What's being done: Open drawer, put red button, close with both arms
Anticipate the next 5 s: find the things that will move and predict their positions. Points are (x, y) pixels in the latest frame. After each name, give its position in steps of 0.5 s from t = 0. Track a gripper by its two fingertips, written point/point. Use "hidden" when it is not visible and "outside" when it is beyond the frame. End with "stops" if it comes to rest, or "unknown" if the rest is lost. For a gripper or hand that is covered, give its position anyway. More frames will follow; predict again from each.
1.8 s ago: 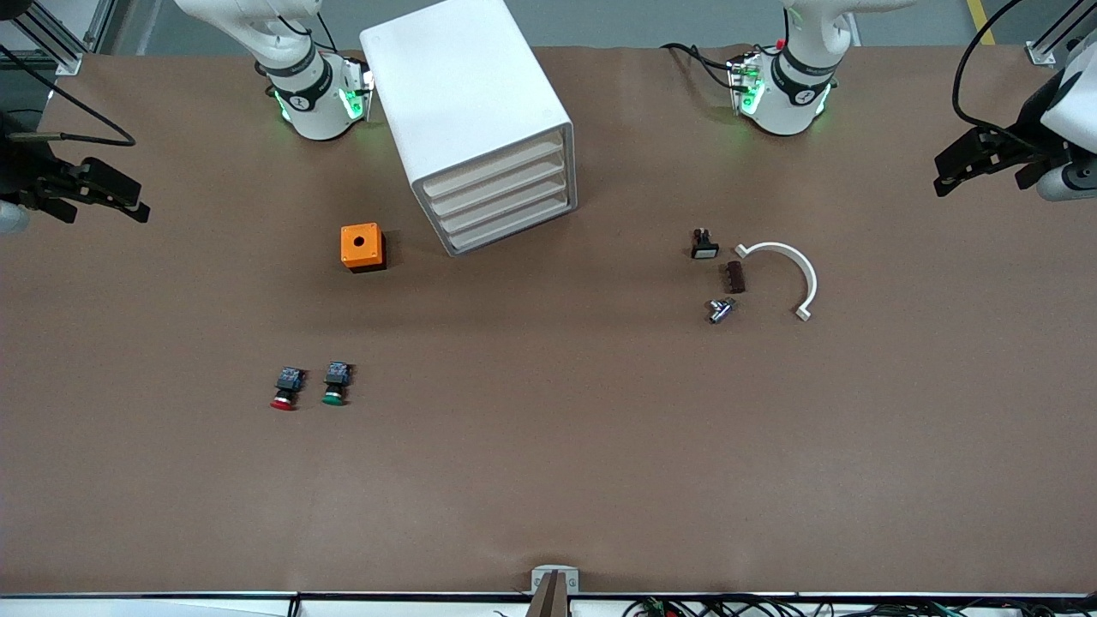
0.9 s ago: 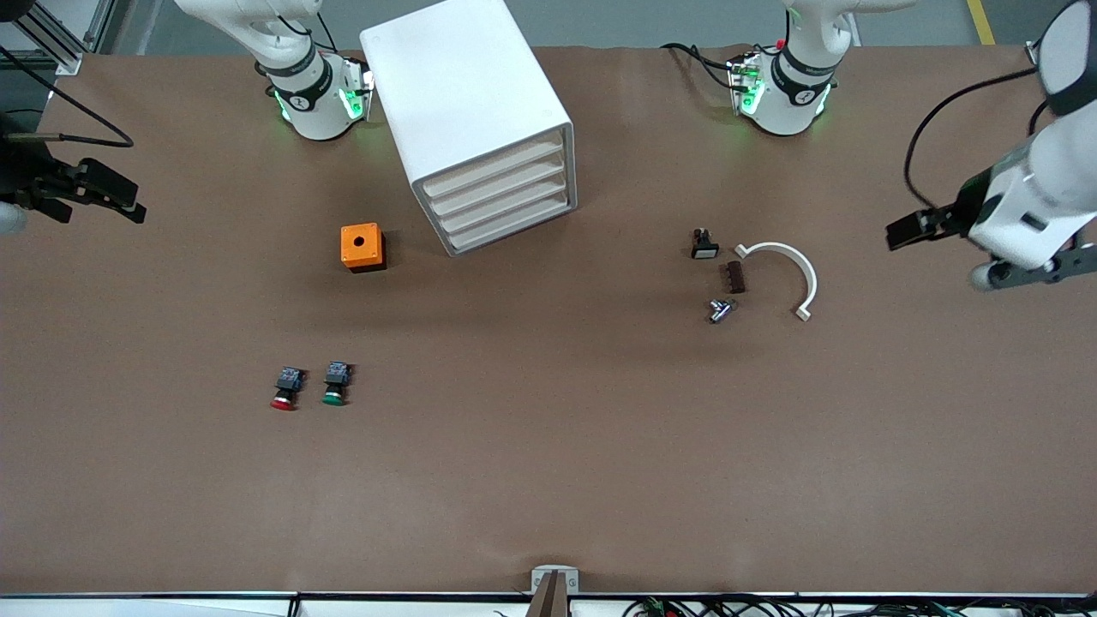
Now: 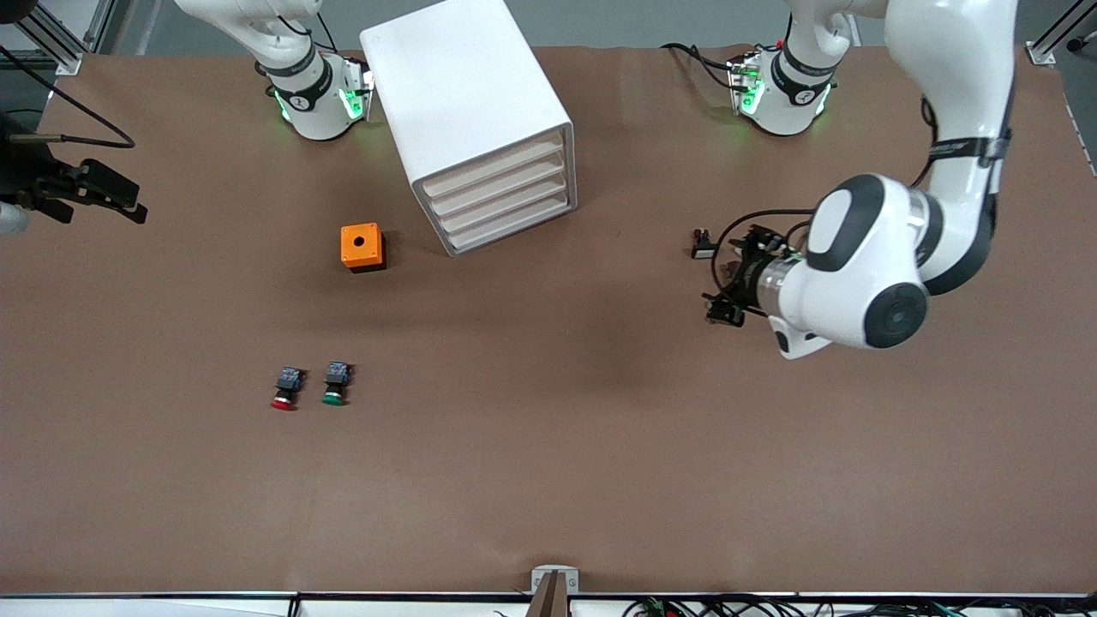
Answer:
white drawer: (477, 125) (477, 125) (477, 125) (477, 125) (477, 125) (493, 165) (513, 212) stops
robot's left gripper: (705, 295)/(729, 245) (617, 268)/(621, 223) (562, 224)/(557, 193) (535, 202)/(531, 177) (516, 190)/(514, 179) (528, 216)/(527, 211) (558, 274)/(557, 266) (586, 317)/(578, 280) (675, 346)/(677, 294) (753, 357)/(760, 299) (792, 316)/(821, 261)
robot's right gripper: (73, 217)/(142, 217) (75, 217)/(143, 217) (76, 217)/(144, 217) (76, 217)/(144, 217) (73, 217)/(141, 217) (89, 241)/(152, 243) (110, 309)/(169, 309) (214, 354)/(260, 360) (254, 370)/(296, 378) (274, 372)/(312, 381) (288, 375)/(306, 379)

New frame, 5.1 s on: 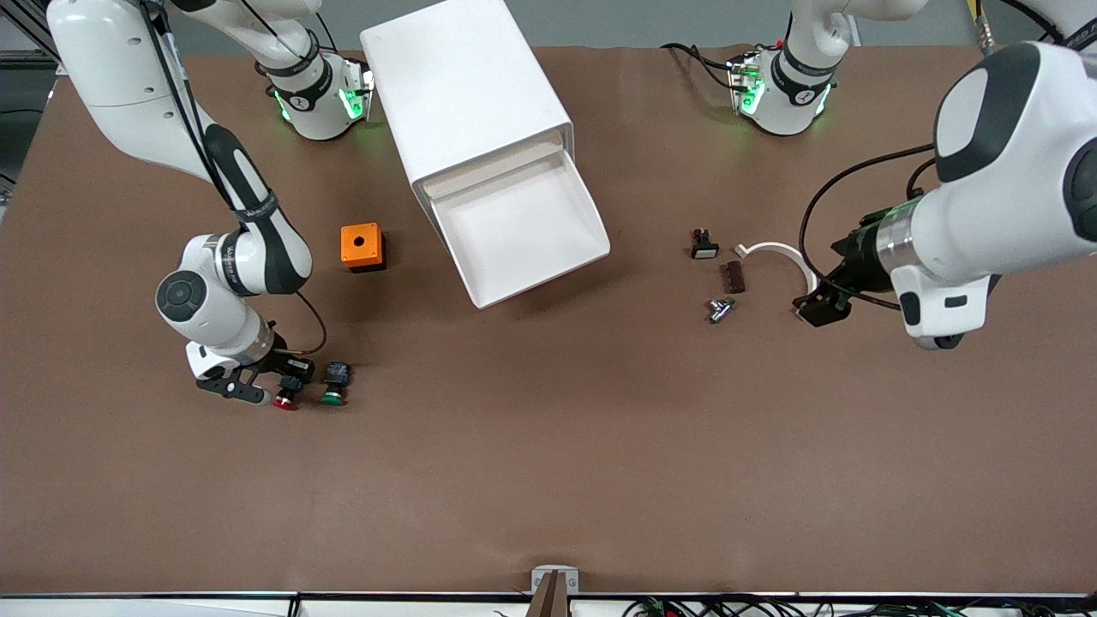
white drawer: (516, 219) (516, 219) (516, 219) (516, 219) (516, 219) (516, 219) (516, 219) (501, 188) (487, 153) (477, 125) (477, 125)
red push button: (290, 389) (314, 343) (425, 274) (498, 250) (528, 253) (529, 252) (530, 252) (514, 224) hidden hidden (494, 171)
robot's left gripper: (799, 304)/(834, 253) (811, 281)/(867, 251) (773, 293)/(832, 280) (716, 307)/(772, 300) (662, 329)/(714, 327) (618, 329)/(667, 325) (581, 308)/(627, 297) (533, 265)/(576, 248) (498, 218)/(538, 197) (516, 237)/(555, 212) (676, 337)/(715, 300)
robot's right gripper: (288, 373)/(306, 378) (311, 326)/(328, 337) (443, 250)/(458, 265) (514, 231)/(526, 247) (539, 236)/(550, 252) (498, 218)/(537, 250) (319, 256)/(377, 274) (147, 261)/(210, 266) (118, 252)/(182, 257) (105, 261)/(170, 261) (85, 263)/(149, 261)

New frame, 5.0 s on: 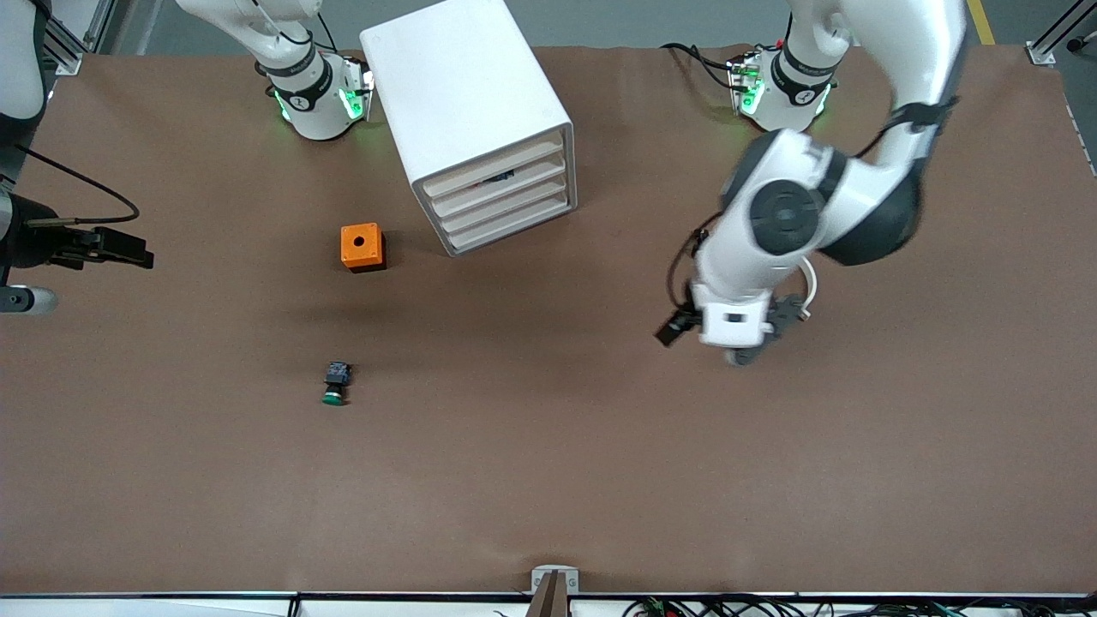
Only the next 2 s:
robot's left gripper: (672, 336)/(711, 299) (846, 329)/(891, 293) (932, 265)/(997, 247) (953, 214)/(1027, 203) (937, 192)/(1011, 184)
robot's right gripper: (85, 263)/(149, 261) (69, 262)/(135, 261) (72, 256)/(137, 255) (80, 239)/(150, 233) (76, 230)/(146, 223)

